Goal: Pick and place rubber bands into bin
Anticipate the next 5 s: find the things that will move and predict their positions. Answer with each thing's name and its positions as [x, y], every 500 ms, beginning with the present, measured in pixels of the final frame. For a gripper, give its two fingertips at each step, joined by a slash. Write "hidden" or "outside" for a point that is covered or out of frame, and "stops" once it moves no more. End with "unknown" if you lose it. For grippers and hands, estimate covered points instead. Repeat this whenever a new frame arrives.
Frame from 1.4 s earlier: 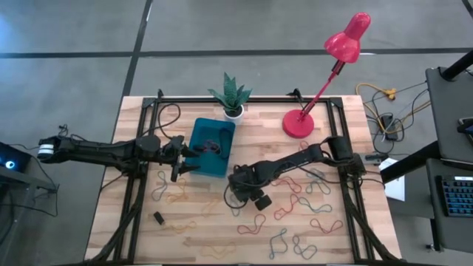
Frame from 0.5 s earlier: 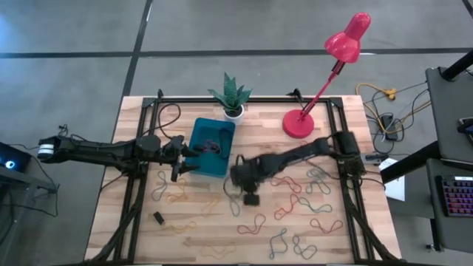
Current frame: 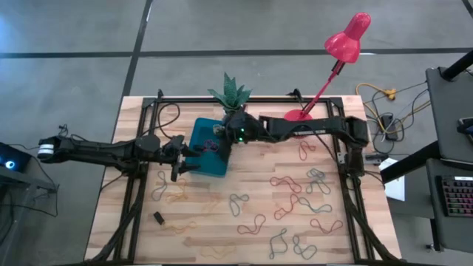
yellow rubber band: [218, 130] [215, 140] [211, 149] [208, 159] stops
red rubber band: [306, 150] [306, 150] [306, 150] [306, 150] [306, 150] hidden hidden [293, 146] [287, 146] stops
robot's right gripper: [215, 136]/[215, 136] [215, 152]/[216, 150] [244, 168]/[243, 162] [285, 165]/[290, 163] [301, 147]/[307, 150] [301, 145]/[307, 147] [297, 140]/[301, 141] [295, 139]/[295, 139] [264, 128]/[264, 128] [282, 148]/[282, 148] [286, 142]/[292, 144]

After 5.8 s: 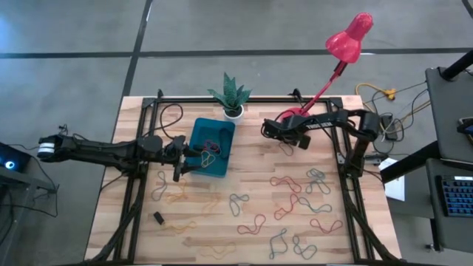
red rubber band: [286, 146] [283, 143] [283, 143] [283, 143] [283, 143] [283, 143] [283, 143] [258, 145] [232, 147] [212, 149] [213, 149]
robot's left gripper: [202, 155]/[202, 165] [203, 155]/[202, 165] [203, 151]/[202, 162] [203, 153]/[201, 163] [203, 153]/[201, 163] [204, 153]/[202, 163] [204, 153]/[202, 163] [203, 152]/[201, 162] [185, 146]/[182, 158] [176, 147]/[172, 158] [186, 151]/[183, 162]
robot's right gripper: [284, 139]/[288, 140] [279, 137]/[279, 137] [242, 113]/[242, 113] [276, 133]/[277, 133] [279, 141]/[286, 141] [281, 133]/[288, 135] [280, 130]/[281, 130] [253, 122]/[253, 122] [219, 118]/[219, 118] [219, 138]/[222, 136] [261, 178]/[265, 171]

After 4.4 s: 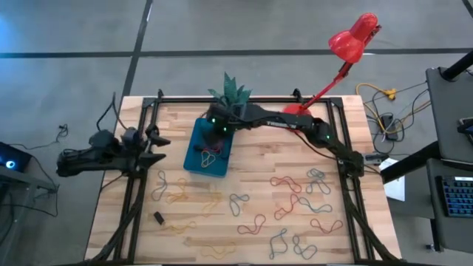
green rubber band: [316, 174] [316, 174] [316, 174] [316, 174] [316, 174] hidden hidden hidden hidden [212, 164] [212, 164]
robot's left gripper: [173, 145]/[169, 156] [184, 150]/[181, 161] [189, 153]/[187, 163] [191, 148]/[189, 157] [198, 140]/[196, 149] [206, 142]/[204, 150] [200, 141]/[197, 150] [196, 143]/[192, 153] [190, 146]/[185, 156] [181, 148]/[175, 158] [184, 150]/[178, 160]
robot's right gripper: [217, 134]/[218, 133] [254, 170]/[258, 162] [293, 185]/[299, 181] [312, 178]/[318, 173] [314, 172]/[320, 167] [314, 176]/[319, 172] [313, 177]/[313, 177] [260, 161]/[260, 161] [213, 154]/[213, 154] [223, 164]/[225, 160] [256, 186]/[260, 178]

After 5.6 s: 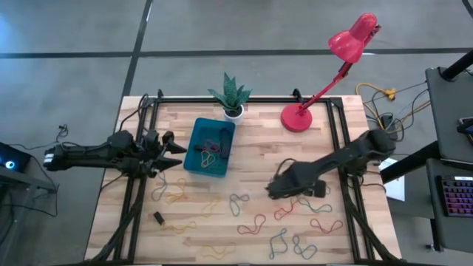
green rubber band: [318, 187] [318, 187] [318, 187] hidden hidden hidden hidden [210, 149] stops
robot's left gripper: [190, 153]/[185, 162] [188, 150]/[183, 160] [187, 148]/[183, 158] [187, 148]/[183, 158] [187, 148]/[183, 158] [181, 144]/[175, 154] [172, 146]/[165, 156] [178, 148]/[172, 159] [179, 148]/[173, 159] [179, 146]/[174, 156] [183, 143]/[179, 152]
robot's right gripper: [294, 189]/[303, 191] [307, 184]/[314, 187] [312, 181]/[315, 182] [299, 169]/[299, 169] [259, 135]/[259, 135] [205, 130]/[205, 130] [224, 147]/[229, 143] [260, 182]/[264, 175] [279, 185]/[285, 181] [288, 184]/[291, 178] [286, 183]/[287, 176]

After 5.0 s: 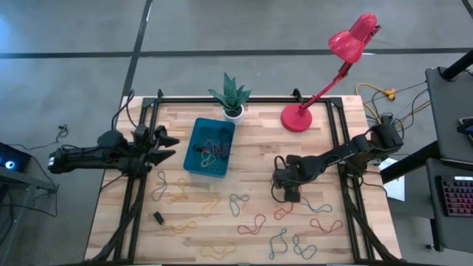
red rubber band: [286, 183] [286, 183] [285, 184] hidden [227, 153] [205, 158] [202, 164] stops
robot's left gripper: [183, 143]/[179, 152] [183, 143]/[179, 152] [183, 143]/[179, 152] [183, 143]/[179, 152] [182, 143]/[178, 152] [179, 144]/[174, 154] [164, 136]/[155, 147] [185, 150]/[180, 157] [167, 174]/[167, 180] [166, 190]/[170, 195] [162, 185]/[170, 187]
robot's right gripper: [286, 183]/[287, 176] [287, 186]/[287, 182] [281, 187]/[281, 187] [256, 188]/[256, 188] [223, 140]/[223, 140] [211, 142]/[212, 141] [220, 146]/[223, 139] [227, 149]/[230, 141] [235, 152]/[237, 144] [240, 145]/[240, 137] [238, 138]/[239, 130]

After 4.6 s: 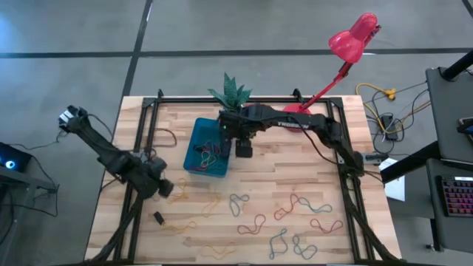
green rubber band: [160, 186] hidden hidden hidden [191, 154] [205, 149] [211, 147] stops
robot's left gripper: [166, 187]/[172, 190] [161, 187]/[169, 188] [164, 188]/[170, 190] [185, 187]/[185, 187] [192, 148]/[192, 148] [210, 152]/[212, 156] [178, 176]/[181, 183] [177, 192]/[180, 199] [181, 197]/[184, 205] [178, 197]/[179, 203] [184, 213]/[184, 213]
robot's right gripper: [241, 142]/[241, 133] [238, 138]/[239, 130] [238, 138]/[240, 130] [239, 139]/[241, 131] [246, 127]/[249, 119] [263, 132]/[267, 124] [257, 139]/[260, 130] [254, 128]/[257, 120] [254, 128]/[257, 120] [255, 129]/[258, 121] [258, 132]/[261, 125]

